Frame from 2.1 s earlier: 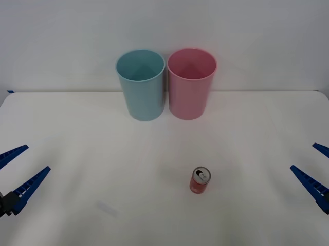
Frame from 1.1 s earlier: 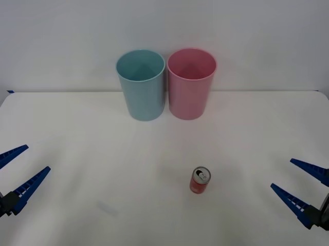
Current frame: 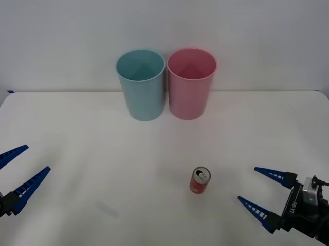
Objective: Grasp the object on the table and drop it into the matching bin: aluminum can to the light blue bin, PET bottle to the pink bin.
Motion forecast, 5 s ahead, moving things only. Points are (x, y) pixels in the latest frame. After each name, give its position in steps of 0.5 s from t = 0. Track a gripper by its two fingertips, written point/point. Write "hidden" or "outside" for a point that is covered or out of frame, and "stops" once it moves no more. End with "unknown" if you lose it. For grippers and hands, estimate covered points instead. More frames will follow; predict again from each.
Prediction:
red aluminum can: (200, 180) (200, 180) (200, 180) (200, 180) (200, 180) (200, 180) (201, 174) (203, 169) (203, 161) (203, 144) (195, 121)
robot's right gripper: (242, 198)/(257, 171) (222, 196)/(235, 170) (210, 196)/(224, 170) (196, 195)/(211, 169) (182, 193)/(199, 168) (181, 188)/(194, 170) (187, 179)/(189, 177) (188, 170)/(190, 168) (195, 157)/(197, 156) (194, 141)/(196, 139) (186, 113)/(188, 111)

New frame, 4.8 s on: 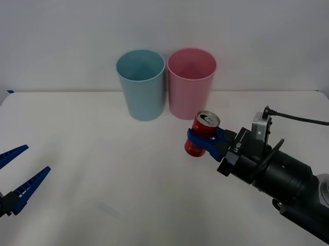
red aluminum can: (203, 134) (184, 103) (165, 72) (148, 43) (147, 54) (145, 65) (144, 74) hidden hidden hidden hidden
robot's right gripper: (191, 127)/(192, 126) (176, 93)/(178, 91) (153, 64)/(155, 62) (138, 38)/(140, 36) (133, 30)/(135, 28) (132, 29)/(134, 28) (120, 35)/(143, 24) (119, 39)/(147, 25) (132, 61)/(159, 42) (155, 99)/(178, 74) (186, 140)/(204, 108)

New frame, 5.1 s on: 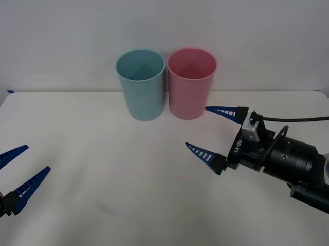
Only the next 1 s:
robot's right gripper: (190, 144)/(207, 111) (229, 158)/(250, 129) (259, 169)/(283, 145)

